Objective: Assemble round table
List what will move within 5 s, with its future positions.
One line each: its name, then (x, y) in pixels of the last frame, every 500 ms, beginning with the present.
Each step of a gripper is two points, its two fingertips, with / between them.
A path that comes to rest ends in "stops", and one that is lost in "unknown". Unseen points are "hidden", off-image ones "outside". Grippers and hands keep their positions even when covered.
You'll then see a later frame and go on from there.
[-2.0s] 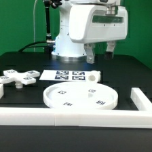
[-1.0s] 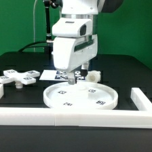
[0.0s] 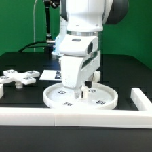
white round tabletop: (81, 96) (81, 96) (81, 96) (91, 98) (97, 99) stops
gripper: (79, 98)/(87, 89) (79, 96)/(84, 90) (79, 96)/(84, 90) (90, 100)/(95, 94) (95, 100)/(99, 94) (90, 98)/(97, 89) (79, 75)/(89, 71) (76, 74)/(88, 71) (69, 73)/(90, 71) (71, 73)/(93, 73) (74, 73)/(92, 74)

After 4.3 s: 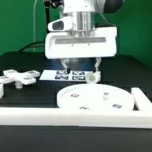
white cylindrical table leg: (94, 77) (94, 77) (94, 77) (94, 77) (94, 77) (94, 77) (94, 77) (94, 77) (96, 66) (98, 60) (98, 61)
gripper: (70, 73)/(92, 73) (71, 73)/(92, 74) (74, 74)/(92, 75) (80, 73)/(99, 74) (80, 74)/(98, 75) (85, 76)/(103, 76) (83, 79)/(102, 80) (86, 79)/(98, 80) (87, 73)/(99, 74) (93, 59)/(106, 58) (92, 61)/(105, 59)

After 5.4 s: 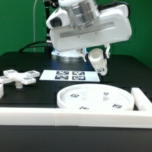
white cylindrical table leg: (98, 61) (94, 65) (91, 67) (93, 69) (94, 71) (95, 75) (94, 79) stops
gripper: (91, 60)/(105, 58) (84, 60)/(100, 57) (79, 60)/(96, 59) (85, 62)/(101, 61) (87, 64)/(103, 62) (88, 67)/(105, 66) (86, 72)/(103, 71) (84, 72)/(103, 71) (78, 68)/(105, 66) (81, 63)/(108, 60) (80, 69)/(106, 64)

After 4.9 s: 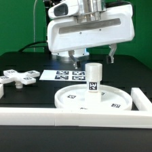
white round tabletop: (93, 100) (93, 100) (93, 100) (93, 100) (93, 99) (94, 99) (95, 100) (98, 100) (97, 100) (95, 100) (96, 100)
white cylindrical table leg: (94, 80) (93, 79) (93, 79) (93, 79) (93, 79) (93, 79) (95, 80) (98, 80) (99, 80) (97, 80) (97, 80)
gripper: (81, 68)/(107, 63) (80, 70)/(106, 64) (77, 73)/(102, 68) (79, 75)/(104, 70) (85, 74)/(101, 71) (85, 74)/(101, 71) (87, 74)/(104, 73) (93, 72)/(104, 75) (96, 72)/(104, 76) (96, 72)/(93, 77) (98, 71)/(94, 79)

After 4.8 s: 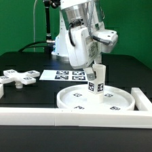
gripper: (98, 72)/(94, 78) (98, 71)/(103, 79) (93, 73)/(108, 77) (89, 75)/(114, 75) (87, 77)/(113, 74) (89, 79)/(112, 73) (89, 80)/(106, 73) (96, 81)/(102, 73) (100, 83)/(95, 75) (100, 82)/(94, 76) (98, 82)/(95, 76)

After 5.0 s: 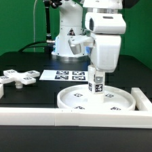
gripper: (98, 82)/(95, 76) (94, 81)/(101, 76) (92, 80)/(104, 77) (91, 80)/(106, 79) (91, 78)/(107, 80) (92, 78)/(105, 81) (96, 77)/(103, 82) (98, 77)/(101, 82) (96, 77)/(108, 83) (92, 78)/(112, 82) (89, 77)/(115, 76)

